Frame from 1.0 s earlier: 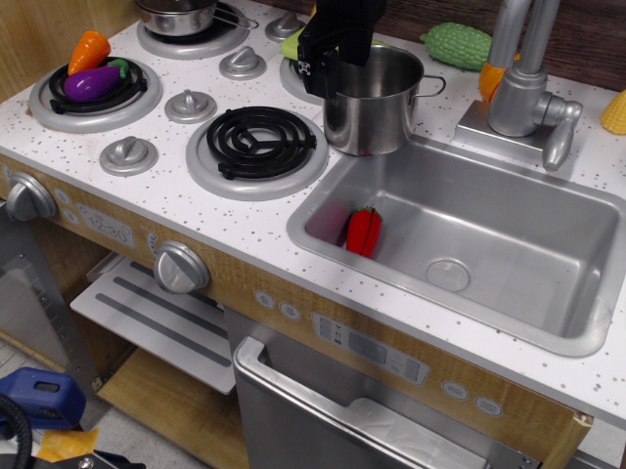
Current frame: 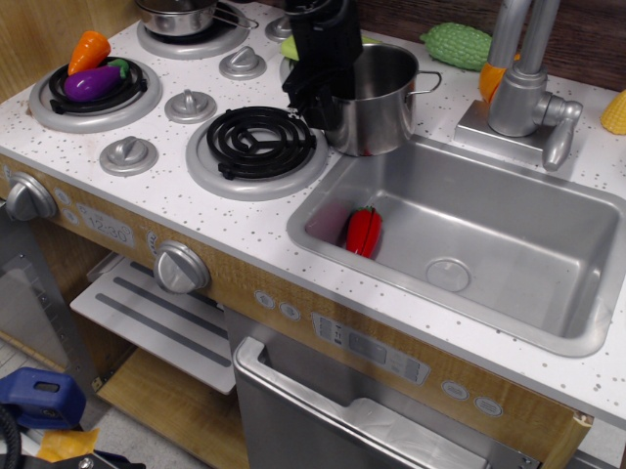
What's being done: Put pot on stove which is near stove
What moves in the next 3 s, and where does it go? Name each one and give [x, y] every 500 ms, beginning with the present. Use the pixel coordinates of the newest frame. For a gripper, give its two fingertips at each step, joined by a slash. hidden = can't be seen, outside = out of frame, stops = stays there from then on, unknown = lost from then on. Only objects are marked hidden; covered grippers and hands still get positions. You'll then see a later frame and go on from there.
stainless steel pot: [369, 99] [367, 99] [372, 100] [337, 94] [310, 93] [276, 102] [266, 104]
black robot gripper: [326, 127]/[346, 104] [334, 125]/[345, 109] [345, 124]/[353, 110] [314, 116]/[322, 102] [287, 116]/[294, 103] [252, 128]/[260, 114] [244, 133]/[251, 118]

